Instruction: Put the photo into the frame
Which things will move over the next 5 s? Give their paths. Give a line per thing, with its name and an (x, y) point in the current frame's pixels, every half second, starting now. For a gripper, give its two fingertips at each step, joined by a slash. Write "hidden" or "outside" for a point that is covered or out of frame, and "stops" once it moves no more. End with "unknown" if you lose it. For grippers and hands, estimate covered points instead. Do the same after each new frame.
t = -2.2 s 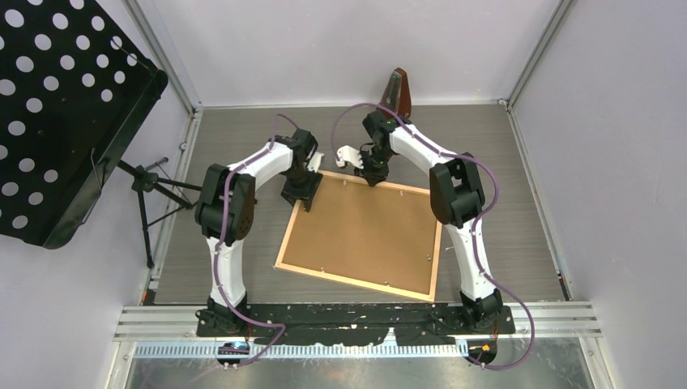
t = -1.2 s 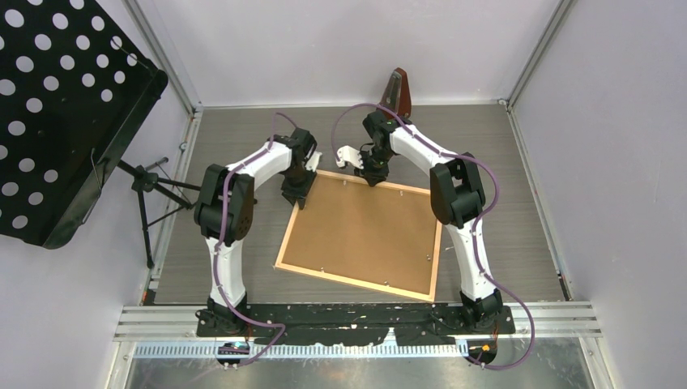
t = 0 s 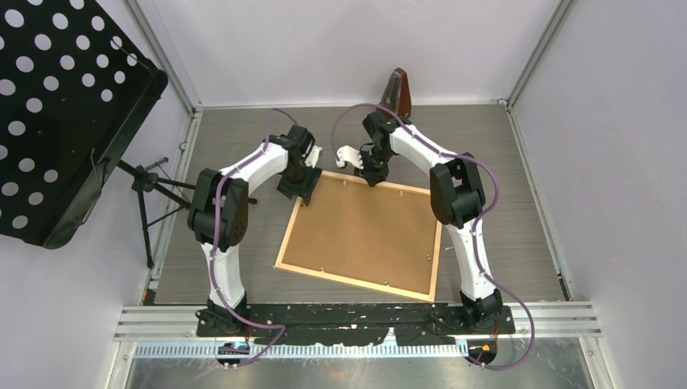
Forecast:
robot's left gripper: (293, 198)/(308, 203) (292, 202)/(301, 204) (294, 203)/(302, 204) (297, 207)/(300, 207) (297, 207)/(300, 207) (297, 207)/(300, 207) (297, 207)/(300, 207) (293, 211)/(296, 212) (289, 220)/(291, 220) (289, 221)/(299, 222) (288, 218)/(301, 220)
robot's right gripper: (370, 185)/(370, 181) (370, 186)/(369, 179) (369, 187)/(370, 169) (404, 182)/(416, 168) (436, 210)/(450, 205) (437, 216)/(449, 214) (436, 216)/(441, 216) (429, 198)/(433, 198) (417, 182)/(422, 181) (417, 193)/(432, 186) (428, 224)/(444, 214)

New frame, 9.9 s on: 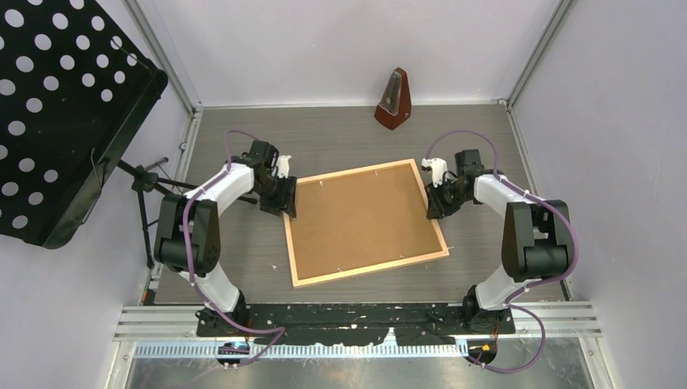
robot's left gripper: (281, 214)/(295, 215) (281, 214)/(294, 215) (275, 210)/(296, 212) (267, 203)/(290, 207) (244, 186)/(273, 195) (237, 182)/(267, 191) (238, 183)/(268, 192) (240, 186)/(269, 195) stops
robot's right gripper: (429, 216)/(434, 213) (430, 214)/(443, 207) (431, 213)/(445, 199) (417, 244)/(424, 220) (417, 251)/(425, 222) (414, 257)/(420, 226) (408, 273)/(407, 244) (404, 271)/(401, 251) (403, 270)/(400, 254) stops

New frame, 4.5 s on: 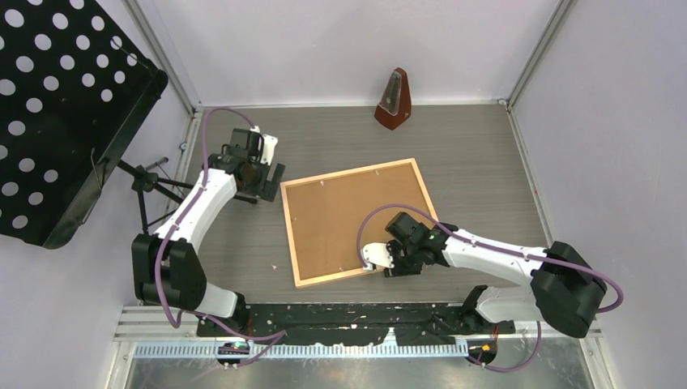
wooden picture frame with seaside photo: (361, 219) (360, 220) (358, 219) (357, 215) (357, 209) (361, 207) (363, 203) stops
robot's left gripper: (243, 187)/(271, 196) (243, 187)/(271, 196) (242, 186)/(271, 196) (242, 183)/(271, 200) (251, 198)/(276, 224) (280, 210)/(295, 244) (292, 217)/(303, 250) (306, 206)/(316, 238) (319, 209)/(324, 232) (322, 218)/(323, 226) (321, 220)/(322, 228)
robot's right gripper: (402, 270)/(399, 257) (401, 266)/(400, 259) (398, 265)/(397, 260) (391, 260)/(391, 254) (387, 250)/(387, 245) (388, 248)/(388, 243) (386, 241)/(387, 236) (387, 238)/(387, 233) (387, 238)/(387, 233) (387, 236)/(388, 231) (387, 240)/(392, 215)

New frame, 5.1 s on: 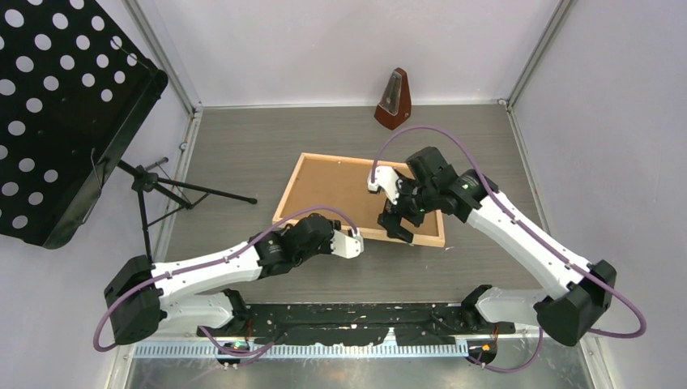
wooden picture frame with seaside photo: (363, 198) (366, 192) (365, 193) (363, 195) (362, 197) (361, 195) (361, 190) (363, 175) (367, 153) (366, 156) (363, 168)
robot's left gripper: (321, 219)/(322, 227) (327, 209)/(328, 217) (325, 209)/(326, 216) (323, 209)/(324, 217) (318, 210)/(319, 217) (317, 209)/(318, 216) (309, 179)/(318, 217) (258, 144)/(286, 178) (261, 156)/(288, 188) stops
robot's right gripper: (389, 234)/(397, 204) (400, 220)/(414, 188) (403, 221)/(413, 186) (397, 222)/(403, 186) (396, 225)/(402, 191) (394, 210)/(396, 198) (395, 205)/(396, 195) (391, 189)/(394, 181) (394, 164)/(399, 158) (389, 160)/(394, 154) (385, 165)/(390, 159)

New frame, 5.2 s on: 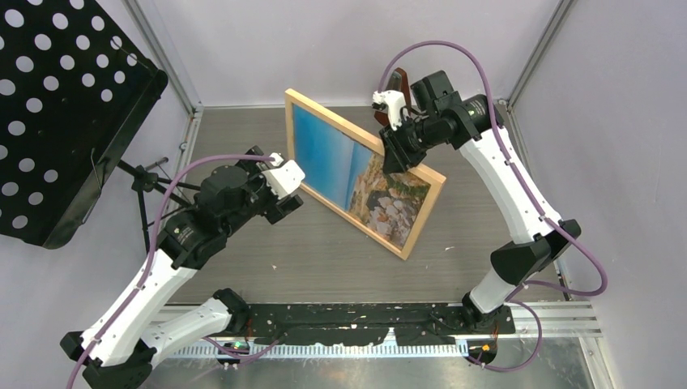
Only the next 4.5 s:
wooden picture frame with seaside photo: (361, 174) (362, 175) (360, 184) (358, 198) (355, 200) (358, 201) stops
robot's left gripper: (263, 161)/(289, 193) (265, 166)/(290, 197) (268, 172)/(293, 203) (275, 180)/(298, 209) stops
robot's right gripper: (385, 171)/(389, 166) (389, 170)/(394, 168) (394, 179)/(398, 180) (394, 202)/(397, 204) (394, 202)/(396, 205) (404, 206)/(407, 209) (404, 207)/(409, 211) (403, 206)/(410, 211) (413, 203)/(424, 209) (415, 206)/(429, 211)

